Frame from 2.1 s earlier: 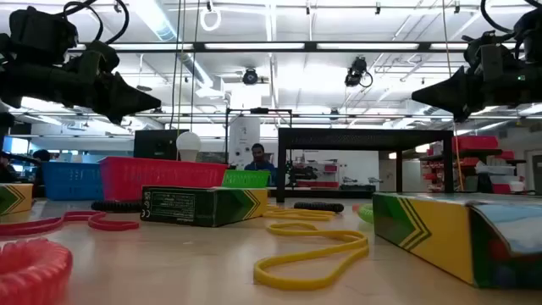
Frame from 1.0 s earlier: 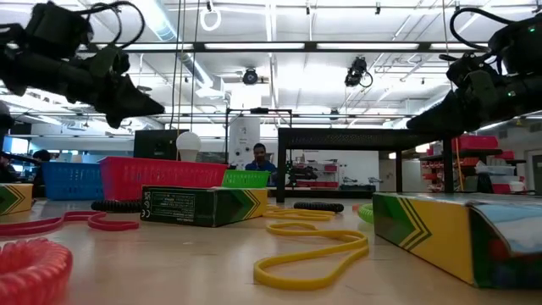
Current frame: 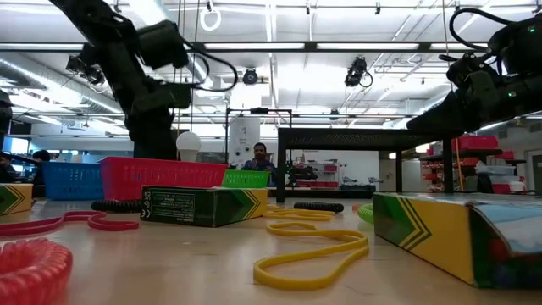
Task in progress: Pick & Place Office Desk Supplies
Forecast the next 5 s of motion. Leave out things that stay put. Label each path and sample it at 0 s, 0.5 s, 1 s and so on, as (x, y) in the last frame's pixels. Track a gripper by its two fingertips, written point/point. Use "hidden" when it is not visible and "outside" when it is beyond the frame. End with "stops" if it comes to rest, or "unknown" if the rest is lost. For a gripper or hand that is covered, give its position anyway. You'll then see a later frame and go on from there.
red plastic basket: (163, 180) (163, 180) (212, 139) (295, 117) (325, 159) (332, 179) (331, 180) (332, 178) (337, 170) (342, 162) (352, 147)
robot's left gripper: (170, 168)/(174, 165) (168, 178)/(169, 177) (226, 115)/(227, 115) (292, 105)/(292, 105) (330, 139)/(330, 139) (328, 146)/(331, 146) (313, 99)/(313, 96) (265, 90)/(265, 89) (254, 96)/(254, 95) stops
robot's right gripper: (408, 126)/(408, 126) (408, 126)/(408, 126) (408, 126)/(408, 126) (408, 126)/(408, 126) (412, 124)/(412, 124) (412, 131)/(411, 131) (409, 108)/(408, 108) (377, 105)/(376, 107) (358, 152)/(351, 150) (354, 174)/(353, 173) (380, 87)/(379, 88)

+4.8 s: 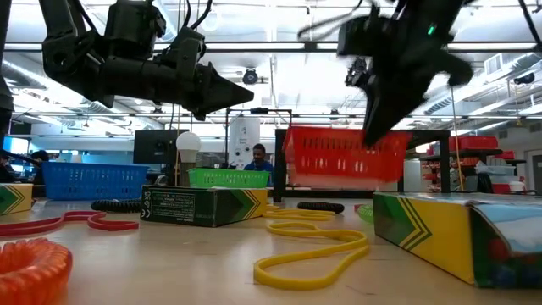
red plastic basket: (345, 158) (363, 132) (381, 107) (382, 114) (384, 122) stops
robot's left gripper: (254, 96)/(254, 96) (254, 95)/(254, 94) (254, 95)/(254, 94) (254, 95)/(254, 95) (254, 95)/(254, 95) (254, 95)/(254, 94) (254, 95)/(254, 95) (253, 99)/(253, 99) (252, 108)/(252, 107) (243, 135)/(244, 134) (244, 150)/(248, 149)
robot's right gripper: (367, 142)/(366, 142) (374, 45)/(374, 45) (393, 102)/(393, 101) (397, 117)/(396, 117) (396, 124)/(395, 123) (396, 124)/(395, 123) (396, 124)/(395, 124) (396, 120)/(392, 117) (398, 80)/(397, 79) (373, 77)/(373, 77) (354, 67)/(354, 68)

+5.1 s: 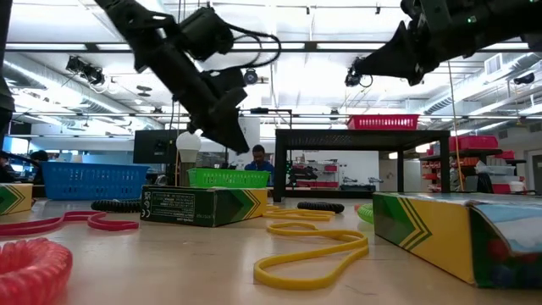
green plastic basket: (229, 183) (229, 183) (228, 153) (227, 116) (243, 96) (282, 104) (306, 113) (309, 113) (310, 119) stops
robot's left gripper: (242, 151)/(246, 151) (235, 170)/(243, 172) (230, 177)/(231, 177) (216, 131)/(216, 132) (247, 57)/(247, 57) (294, 89)/(294, 89) (303, 105)/(303, 105) (307, 108)/(308, 108) (309, 112)/(310, 112) (312, 110)/(312, 111) (295, 79)/(296, 80)

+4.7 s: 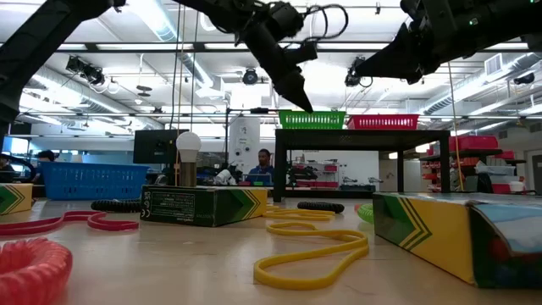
robot's left gripper: (310, 105)/(311, 107) (270, 97)/(271, 97) (273, 113)/(273, 113) (278, 110)/(278, 110) (281, 103)/(281, 103) (272, 115)/(272, 115) (281, 114)/(281, 114) (281, 113)/(281, 113) (283, 110)/(283, 110) (280, 122)/(280, 122) (284, 117)/(284, 117)

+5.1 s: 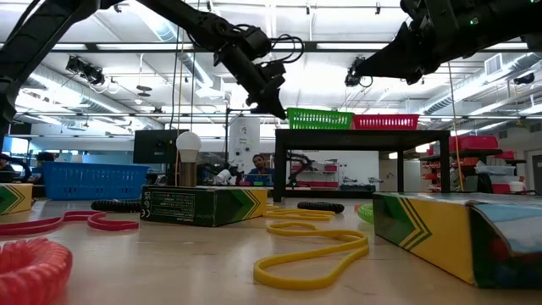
blue plastic basket: (95, 181) (95, 181) (95, 181) (95, 181) (95, 181) (95, 181) (95, 181) (95, 181) (95, 181) (95, 181) (162, 162)
robot's left gripper: (284, 116)/(284, 116) (275, 114)/(275, 114) (255, 102)/(255, 102) (247, 100)/(247, 99) (250, 97)/(250, 97) (240, 113)/(240, 113) (194, 129)/(196, 129) (147, 141)/(152, 143) (120, 157)/(123, 165) (115, 171)/(115, 174) (129, 146)/(129, 146)
robot's right gripper: (355, 71)/(355, 71) (365, 98)/(365, 98) (434, 145)/(434, 145) (429, 147)/(429, 146) (426, 146)/(426, 146) (428, 133)/(428, 133) (382, 92)/(383, 93) (369, 112)/(369, 112) (368, 111)/(368, 111) stops

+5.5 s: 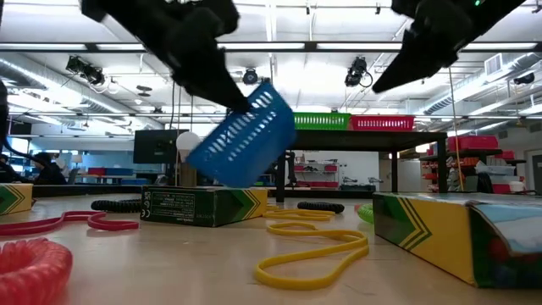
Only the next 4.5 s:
blue plastic basket: (246, 139) (290, 158) (315, 173) (325, 180) (325, 180) (326, 179) (338, 164) (358, 95) (365, 80) (362, 104)
robot's left gripper: (252, 112)/(252, 111) (300, 137)/(301, 136) (306, 120)/(311, 118) (270, 86)/(268, 82) (242, 88)/(240, 83) (244, 88)/(243, 83) (244, 93)/(245, 90) stops
robot's right gripper: (373, 90)/(373, 90) (376, 79)/(376, 80) (381, 84)/(381, 85) (375, 83)/(374, 88) (347, 128)/(344, 128) (338, 168)/(334, 165) (340, 156)/(339, 156) (382, 48)/(381, 49) (368, 62)/(368, 61) (366, 93)/(366, 92)

